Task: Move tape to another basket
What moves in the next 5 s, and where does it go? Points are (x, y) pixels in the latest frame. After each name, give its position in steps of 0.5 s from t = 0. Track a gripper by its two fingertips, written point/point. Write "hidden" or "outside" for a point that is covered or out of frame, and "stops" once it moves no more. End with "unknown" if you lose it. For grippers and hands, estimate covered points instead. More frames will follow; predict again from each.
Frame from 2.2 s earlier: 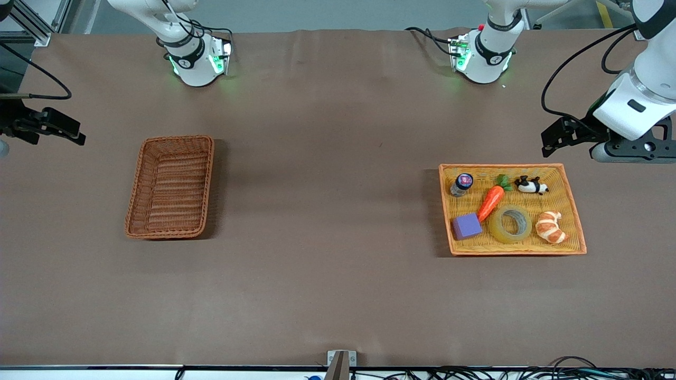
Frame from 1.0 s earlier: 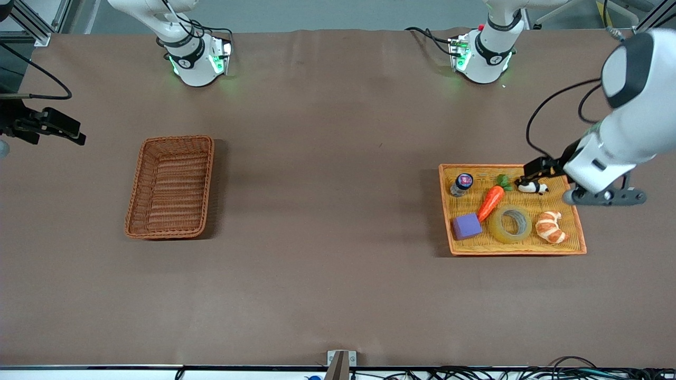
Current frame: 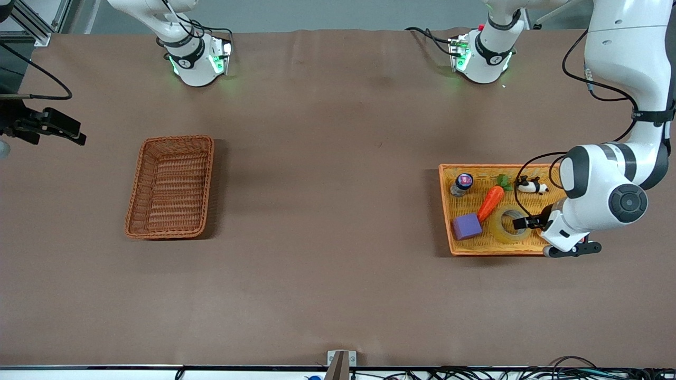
yellowish tape roll: (510, 224) (510, 224) (510, 225) (508, 228) (443, 210) (378, 191) (334, 186) (319, 187) stops
robot's left gripper: (517, 226)/(547, 222) (512, 223)/(540, 218) (510, 222)/(531, 219) (523, 226)/(529, 225) (490, 210)/(497, 210) (387, 187)/(394, 187) (339, 180)/(345, 179) (331, 186)/(337, 185) (320, 182)/(335, 181) (348, 192)/(377, 188) (439, 201)/(478, 198)
robot's right gripper: (40, 140)/(82, 141) (40, 140)/(83, 141) (40, 140)/(83, 141) (40, 140)/(83, 141) (40, 140)/(83, 141) (40, 140)/(83, 141) (40, 140)/(83, 141) (41, 143)/(83, 144) (44, 149)/(86, 150) (66, 161)/(108, 159) (194, 187)/(228, 191)

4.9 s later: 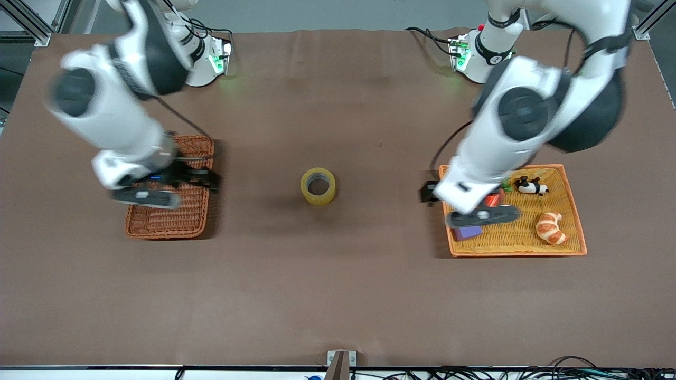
yellowish tape roll: (318, 186) (318, 186) (318, 186) (318, 186) (318, 186) (291, 191) (248, 200) (205, 207) (163, 198) (176, 188) (177, 186)
robot's left gripper: (430, 202)/(468, 198) (511, 186)/(555, 182) (537, 144)/(579, 144) (538, 148)/(580, 148) (545, 157)/(588, 156) (540, 155)/(582, 155) (535, 157)/(576, 157) stops
robot's right gripper: (181, 186)/(216, 190) (255, 190)/(285, 194) (275, 193)/(303, 194) (288, 191)/(315, 190) (289, 193)/(314, 191) (296, 197)/(302, 197) (265, 208)/(272, 208) (183, 209)/(191, 210) (143, 203)/(150, 202) (157, 192)/(164, 191) (155, 189)/(168, 187)

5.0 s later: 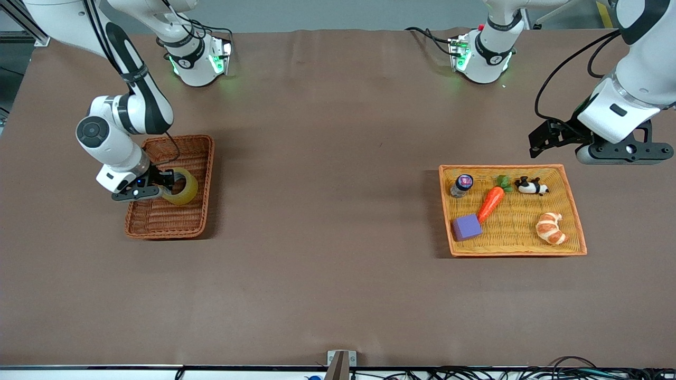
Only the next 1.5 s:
robot's right gripper: (154, 190)/(168, 187) (115, 190)/(147, 187) (74, 163)/(113, 165) (45, 133)/(88, 135)

